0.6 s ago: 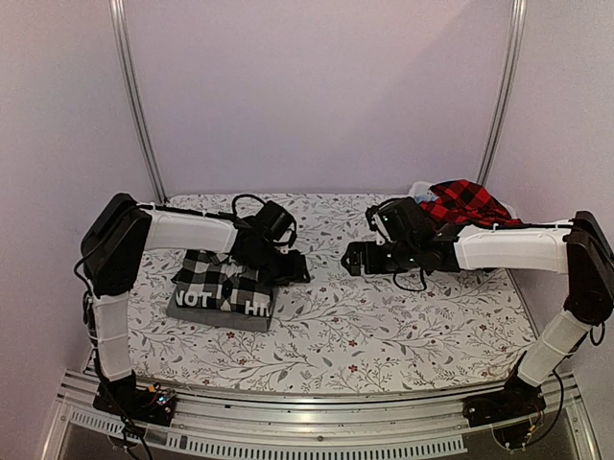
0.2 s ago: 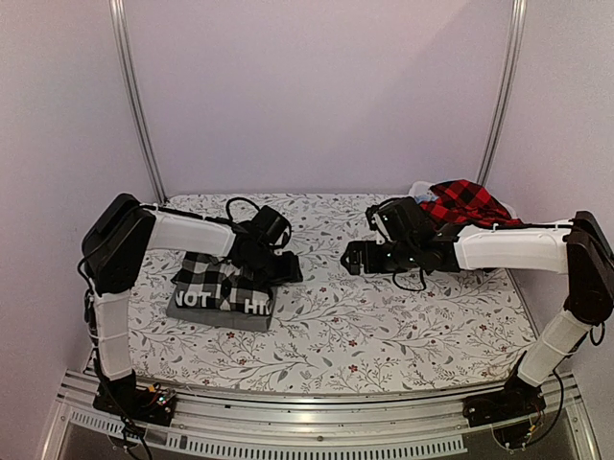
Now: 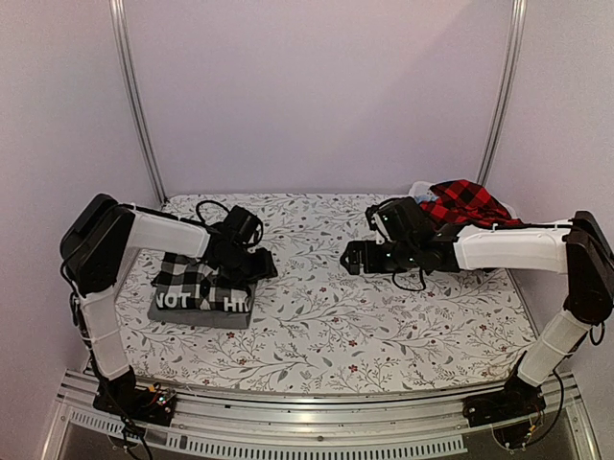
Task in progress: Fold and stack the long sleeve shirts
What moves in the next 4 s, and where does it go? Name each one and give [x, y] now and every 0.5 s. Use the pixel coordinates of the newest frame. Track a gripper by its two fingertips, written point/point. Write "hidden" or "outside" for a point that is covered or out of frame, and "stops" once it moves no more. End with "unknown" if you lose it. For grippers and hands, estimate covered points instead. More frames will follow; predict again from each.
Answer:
black and white plaid shirt: [206, 280] [173, 287] [153, 290] stops
folded grey shirt: [205, 294] [174, 300] [155, 303] stops
robot's left gripper: [256, 280]/[275, 274] [217, 289]/[235, 281] [201, 292]/[220, 285] [214, 260]/[235, 253] [230, 210]/[260, 203] [223, 195]/[253, 191] stops
robot's right gripper: [342, 260]/[376, 260] [342, 261]/[375, 261] [342, 262]/[375, 262] [344, 260]/[377, 260] [368, 209]/[404, 211] [403, 181]/[439, 186] stops

